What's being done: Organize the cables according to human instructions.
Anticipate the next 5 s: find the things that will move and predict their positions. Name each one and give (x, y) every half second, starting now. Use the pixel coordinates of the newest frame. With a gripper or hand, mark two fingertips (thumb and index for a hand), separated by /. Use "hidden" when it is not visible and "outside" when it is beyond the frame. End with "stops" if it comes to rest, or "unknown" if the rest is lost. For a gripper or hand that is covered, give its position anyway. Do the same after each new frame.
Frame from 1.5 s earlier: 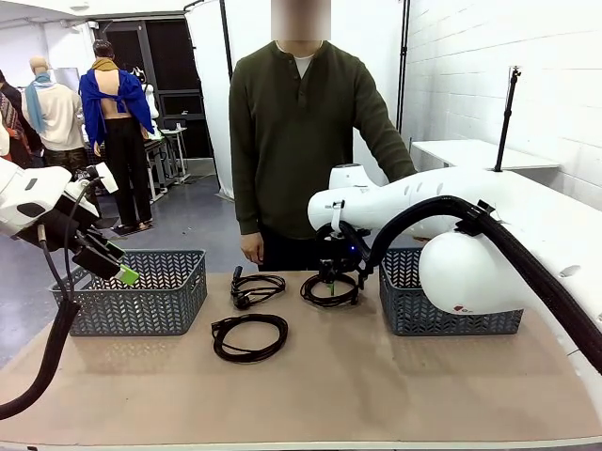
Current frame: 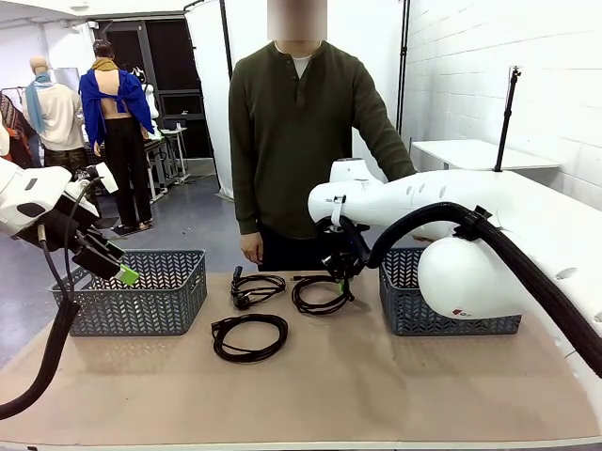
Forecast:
coiled black cable: (322, 294) (323, 278) (324, 262) (361, 244) (388, 233) (389, 233) (401, 223) (424, 208) (435, 225) (446, 236) (448, 238)
hand on the right: (414, 237)/(426, 245) (395, 242)/(404, 249) (375, 248)/(382, 253) (361, 250)/(366, 254) (350, 251)/(353, 255) stops
robot's right gripper: (345, 290)/(342, 291) (343, 273)/(339, 273) (351, 254)/(347, 255) (372, 228)/(370, 229) (386, 226)/(386, 227) (387, 226)/(386, 227) (398, 215)/(398, 216) (416, 196)/(417, 197) (428, 216)/(429, 217) (440, 226)/(440, 227) (441, 227)/(441, 229)

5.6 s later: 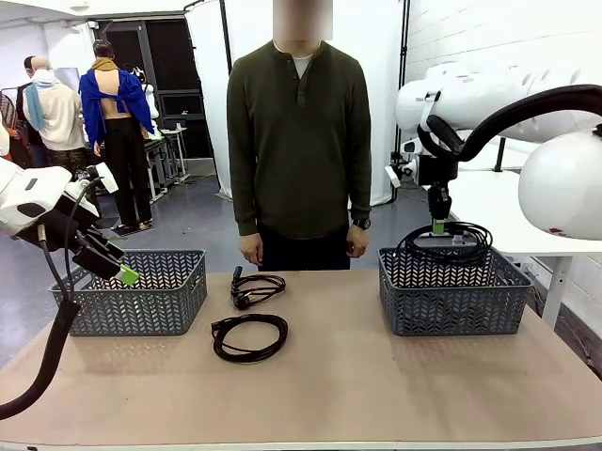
coiled black cable: (445, 244) (446, 256) (445, 259) (443, 263) (442, 273) (440, 283) (438, 294) (437, 300) stops
robot's right gripper: (438, 232)/(439, 233) (438, 246)/(438, 247) (436, 249)/(437, 250) (435, 252)/(436, 254) (434, 257)/(435, 258) (435, 257)/(437, 260) (433, 247)/(440, 254) (431, 241)/(440, 250) (431, 242)/(440, 251) (420, 230)/(424, 238) (419, 235)/(421, 245)

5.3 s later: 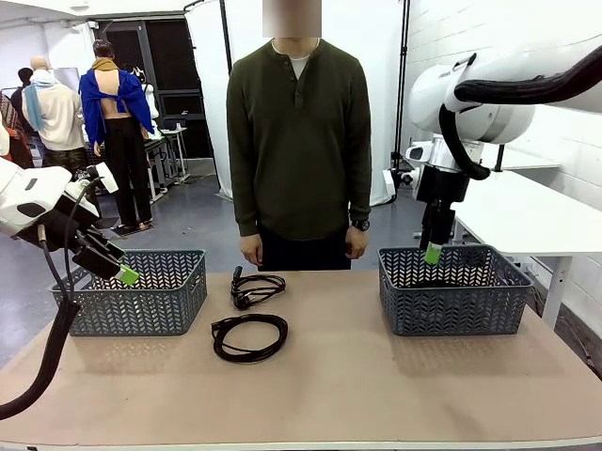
hand on the left: (261, 261)/(258, 265) (261, 261)/(258, 265) (261, 261)/(258, 265) (261, 261)/(258, 265) (262, 261)/(259, 265) (254, 262)/(251, 268) (211, 248)/(199, 253) (187, 241)/(165, 246) (187, 243)/(164, 249) (180, 241)/(164, 249) (176, 240)/(164, 249)
hand on the right: (346, 254)/(349, 258) (345, 254)/(348, 258) (345, 254)/(349, 258) (346, 254)/(349, 258) (347, 254)/(350, 258) (349, 254)/(353, 258) (354, 254)/(357, 259) (371, 253)/(374, 259) (381, 253)/(384, 259) (368, 256)/(372, 260) (350, 256)/(353, 261)
robot's left gripper: (134, 280)/(122, 258) (134, 280)/(122, 258) (134, 280)/(122, 258) (134, 280)/(122, 258) (134, 280)/(122, 258) (134, 280)/(122, 258) (134, 280)/(122, 258) (134, 280)/(122, 258) (134, 280)/(122, 258) (134, 280)/(122, 258) (147, 286)/(138, 262)
robot's right gripper: (425, 252)/(430, 264) (417, 276)/(424, 293) (423, 272)/(430, 288) (418, 278)/(415, 294) (402, 293)/(393, 314) (392, 297)/(382, 319) stops

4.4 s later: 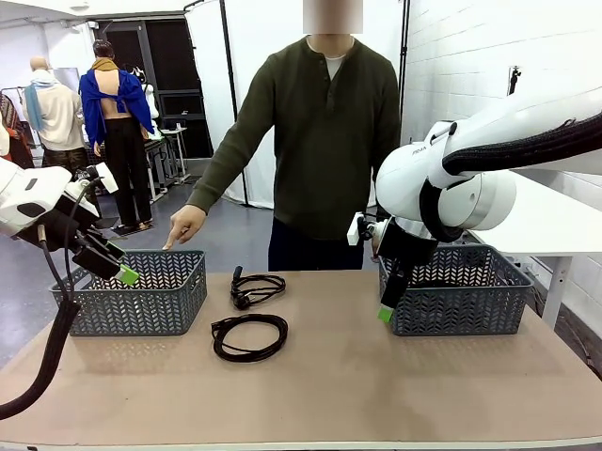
hand on the right: (373, 256)/(376, 260) (350, 256)/(354, 261) stops
robot's left gripper: (134, 280)/(122, 258) (141, 284)/(131, 260) (176, 287)/(171, 261) (201, 292)/(199, 268) (201, 291)/(200, 268) (204, 293)/(203, 270) (209, 299)/(209, 276) (234, 307)/(237, 286) (238, 303)/(243, 284) (241, 313)/(245, 294) (243, 316)/(247, 298)

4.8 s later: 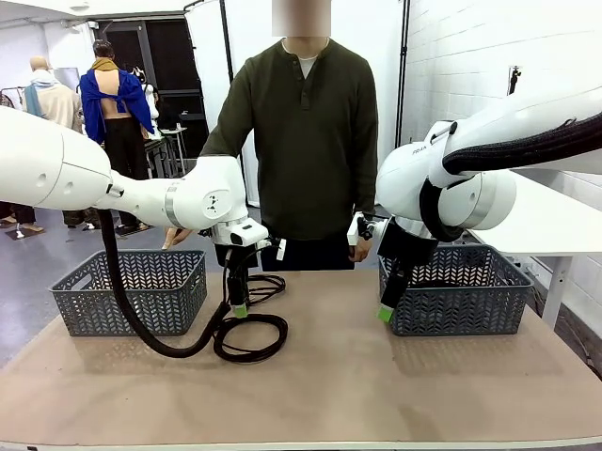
robot's left gripper: (242, 317)/(246, 298) (243, 316)/(247, 297) (245, 321)/(248, 303) (248, 322)/(252, 304) (251, 324)/(254, 306) (250, 326)/(254, 308) (250, 329)/(254, 311) (247, 329)/(251, 313) (248, 328)/(251, 314) (250, 325)/(251, 319) (252, 325)/(253, 322)

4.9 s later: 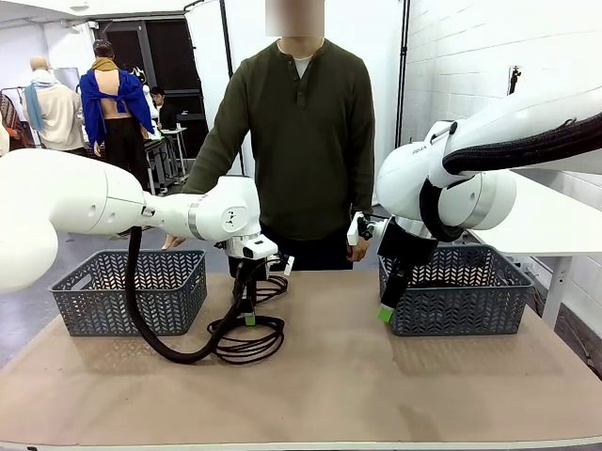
coiled black cable: (246, 339) (241, 320) (236, 300) (212, 285) (175, 272) (154, 264) (154, 264) (144, 264) (137, 262) (139, 262) (140, 269)
hand on the left: (174, 245)/(163, 249) (175, 245)/(163, 249) (176, 244)/(163, 249) (197, 247)/(187, 251) (233, 251)/(228, 255) (256, 256)/(252, 259) (256, 258)/(253, 262) stops
robot's left gripper: (251, 324)/(252, 322) (254, 320)/(254, 318) (250, 291)/(250, 288) (215, 250)/(216, 248) (172, 242)/(174, 239) (165, 247)/(167, 245) (167, 247)/(169, 245) (152, 248)/(154, 246) (149, 247)/(150, 245) (150, 245)/(151, 243) (149, 253)/(151, 251)

